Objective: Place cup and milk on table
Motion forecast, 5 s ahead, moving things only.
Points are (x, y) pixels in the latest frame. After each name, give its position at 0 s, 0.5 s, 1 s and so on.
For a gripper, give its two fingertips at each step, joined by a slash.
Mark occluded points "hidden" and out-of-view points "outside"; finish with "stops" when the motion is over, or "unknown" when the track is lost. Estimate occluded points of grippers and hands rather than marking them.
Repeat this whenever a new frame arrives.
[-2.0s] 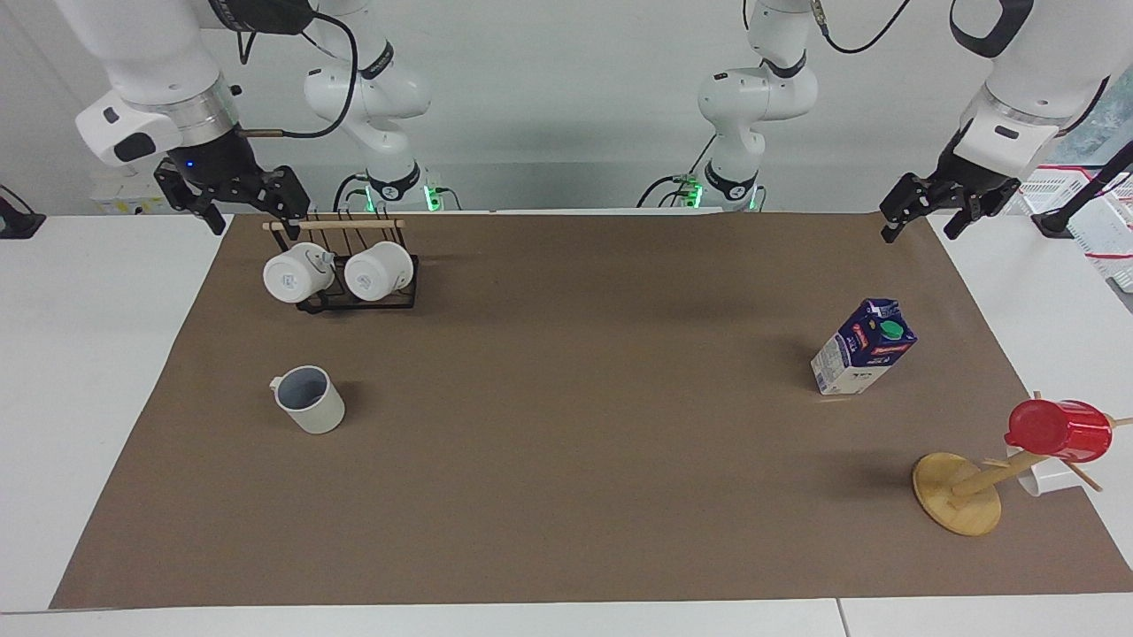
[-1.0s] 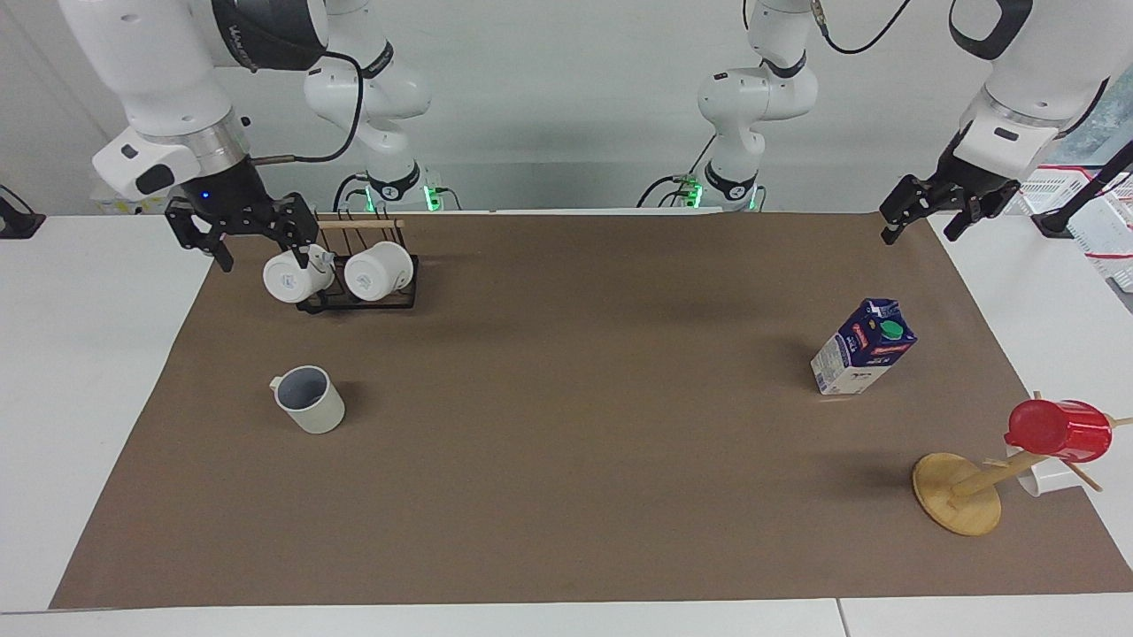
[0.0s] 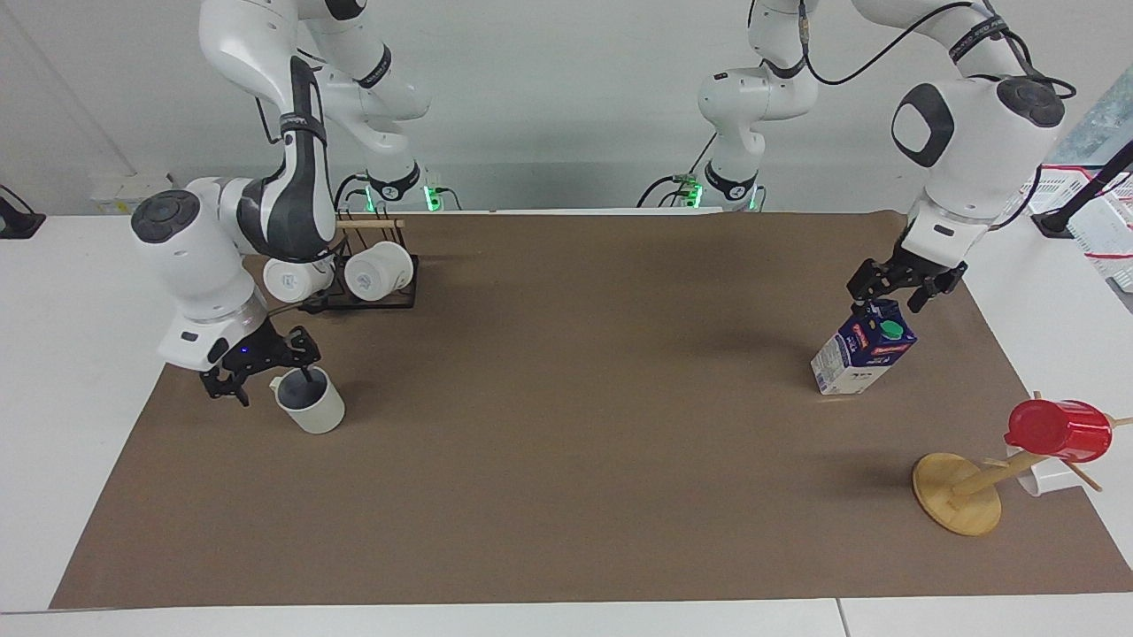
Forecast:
white mug: (308, 398) (308, 398) (311, 398) (356, 389) (456, 378) (528, 372) (542, 373) stops
blue and white milk carton: (862, 347) (862, 347) (862, 347) (865, 345) (872, 340) (884, 324) (874, 310) (799, 309) (713, 319) (641, 341) (614, 358)
robot's left gripper: (860, 313)/(913, 309) (855, 332)/(904, 326) (857, 333)/(907, 328) (867, 337)/(894, 334) (877, 335)/(899, 332) (897, 305)/(920, 303) (898, 285)/(922, 283) (803, 287)/(828, 285) (700, 299)/(724, 296) (627, 326)/(651, 323) (605, 339)/(629, 336)
robot's right gripper: (247, 400)/(306, 379) (260, 415)/(311, 396) (288, 413)/(298, 410) (291, 388)/(293, 388) (418, 373)/(421, 373) (518, 365)/(520, 365) (520, 373)/(522, 373) (503, 371)/(531, 376) (392, 317)/(450, 326) (255, 263)/(320, 268) (224, 233)/(288, 242)

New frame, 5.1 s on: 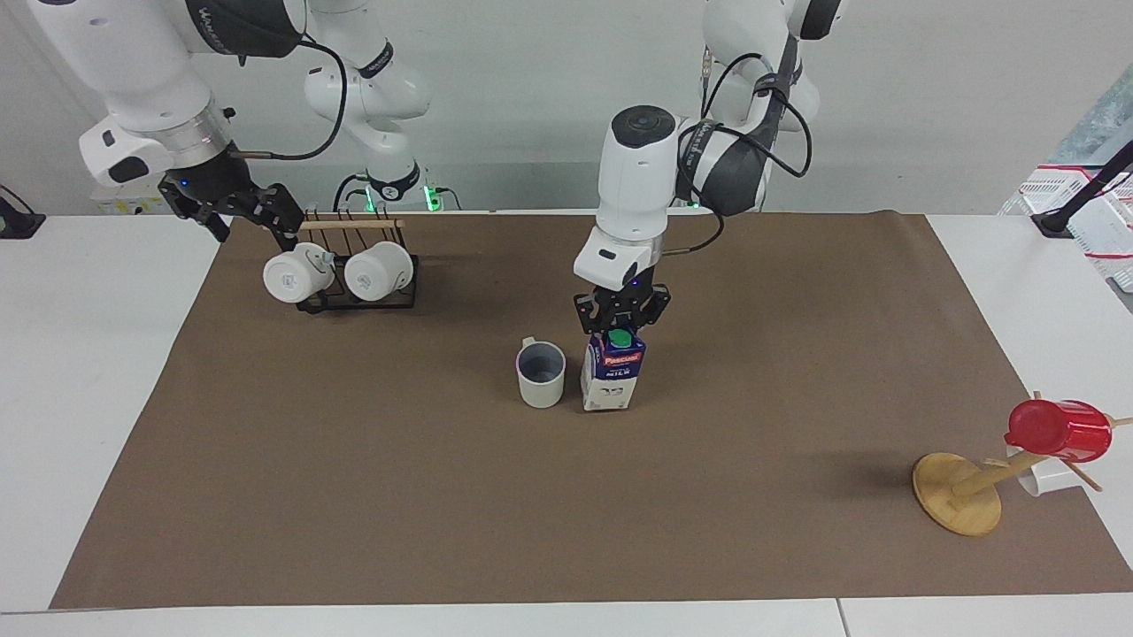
robot's left gripper: (604, 347)/(628, 344) (595, 354)/(621, 350) (578, 341)/(633, 333) (668, 304)/(724, 292) (789, 297)/(848, 289) (861, 271)/(921, 264) (882, 241)/(944, 237) stops

